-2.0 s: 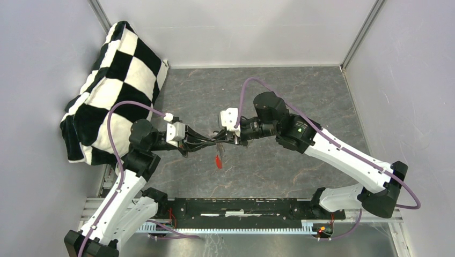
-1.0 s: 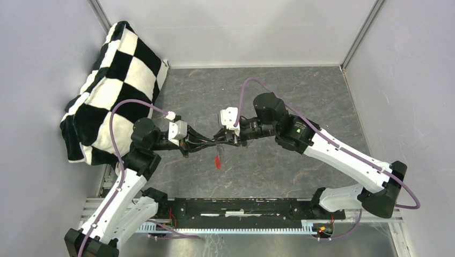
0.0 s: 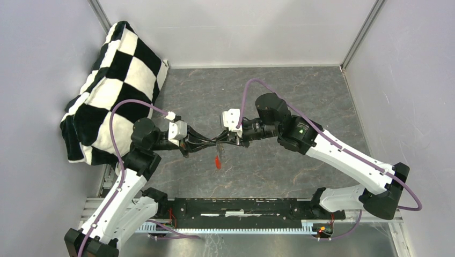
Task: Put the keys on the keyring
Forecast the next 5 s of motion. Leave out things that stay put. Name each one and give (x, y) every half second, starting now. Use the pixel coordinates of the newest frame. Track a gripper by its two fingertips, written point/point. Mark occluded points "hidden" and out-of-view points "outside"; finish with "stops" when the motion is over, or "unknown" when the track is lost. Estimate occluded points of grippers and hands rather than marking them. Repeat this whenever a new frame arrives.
metal keyring with red handle: (219, 155) (219, 155) (216, 154) (223, 161) (221, 164) (218, 164) (216, 162) (217, 160) (218, 158) (218, 159) (218, 163)
robot's left gripper: (216, 142)/(216, 142) (217, 142)/(217, 142) (215, 142)/(215, 150) (211, 143)/(212, 151) (214, 146)/(213, 160) (215, 150)/(215, 155) (212, 150)/(212, 150) (208, 149)/(208, 149) (205, 146)/(205, 146) (204, 145)/(204, 145) (206, 152)/(206, 155)
robot's right gripper: (216, 141)/(216, 140) (216, 140)/(216, 140) (219, 143)/(219, 143) (220, 147)/(220, 147) (219, 150)/(219, 150) (217, 149)/(217, 149) (217, 146)/(217, 146) stops

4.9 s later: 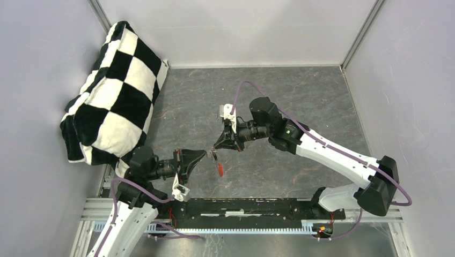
robot's left gripper: (205, 152)/(205, 153) (207, 137)/(209, 155) (214, 144)/(214, 152) (215, 146)/(215, 149) (216, 146)/(216, 146) (213, 147)/(213, 147) (212, 145)/(212, 145) (211, 145)/(211, 145) (211, 144)/(211, 148) (211, 144)/(211, 151) (210, 144)/(210, 146)
robot's right gripper: (215, 146)/(215, 146) (217, 147)/(217, 147) (217, 144)/(217, 144) (217, 144)/(217, 144) (217, 145)/(217, 145) (217, 142)/(217, 133) (212, 149)/(211, 142) (212, 144)/(212, 143) stops

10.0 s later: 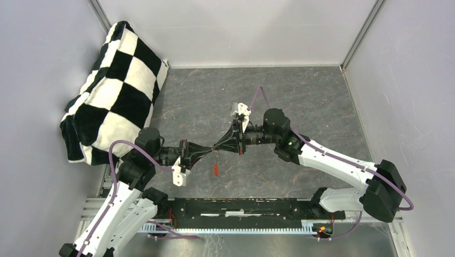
metal keyring with red handle: (215, 161) (218, 161) (220, 155) (221, 156) (222, 156) (219, 158) (219, 161) (218, 162) (218, 159) (219, 158) (224, 154)
robot's left gripper: (212, 150)/(212, 150) (215, 151)/(215, 151) (215, 146)/(215, 147) (219, 140)/(219, 144) (220, 143)/(220, 143) (220, 147)/(220, 147) (218, 149)/(218, 149) (217, 150)/(217, 150) (217, 149)/(217, 149) (216, 140)/(215, 154) (220, 135)/(220, 148)
robot's right gripper: (214, 145)/(214, 145) (217, 144)/(217, 144) (221, 138)/(221, 138) (220, 140)/(220, 140) (219, 141)/(219, 141) (220, 138)/(219, 121) (219, 150)/(218, 142) (218, 149)/(217, 145) (217, 147)/(217, 147) (220, 144)/(220, 144) (217, 142)/(217, 142)

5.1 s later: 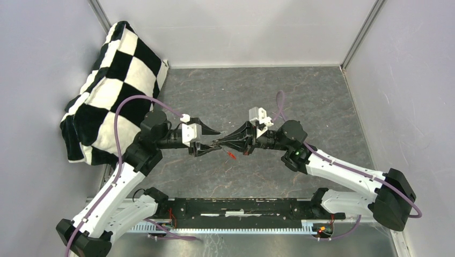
small key with black head: (215, 145) (219, 143) (221, 141) (220, 141) (223, 142) (224, 143) (224, 143) (222, 143) (221, 138) (222, 141) (222, 137)
robot's left gripper: (221, 134)/(222, 146) (217, 135)/(219, 143) (220, 138)/(220, 145) (225, 149)/(225, 150) (221, 143)/(222, 146) (222, 141)/(223, 148) (224, 145)/(224, 145) (225, 146)/(225, 146) (221, 140)/(223, 162) (224, 148)/(225, 170) (226, 148)/(227, 169)

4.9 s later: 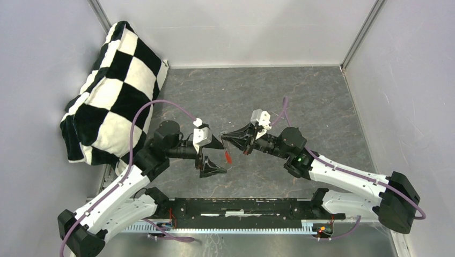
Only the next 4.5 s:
metal keyring with red handle: (226, 149) (226, 144) (222, 143) (221, 143) (221, 141) (221, 139) (221, 138) (221, 137) (220, 140) (220, 142)
small key with black head: (222, 138) (222, 135) hidden hidden hidden hidden (227, 164) stops
robot's left gripper: (226, 149)/(227, 170) (226, 143)/(230, 162) (221, 142)/(227, 160) (222, 145)/(222, 145) (218, 140)/(218, 140) (217, 145)/(217, 145) (219, 145)/(219, 145) stops
robot's right gripper: (222, 135)/(222, 135) (223, 132)/(223, 132) (226, 129)/(226, 129) (226, 129)/(226, 129) (222, 138)/(232, 123) (238, 128)/(250, 119) (232, 137)/(236, 135) (229, 132)/(229, 131) (226, 132)/(227, 130) (230, 128)/(238, 125)

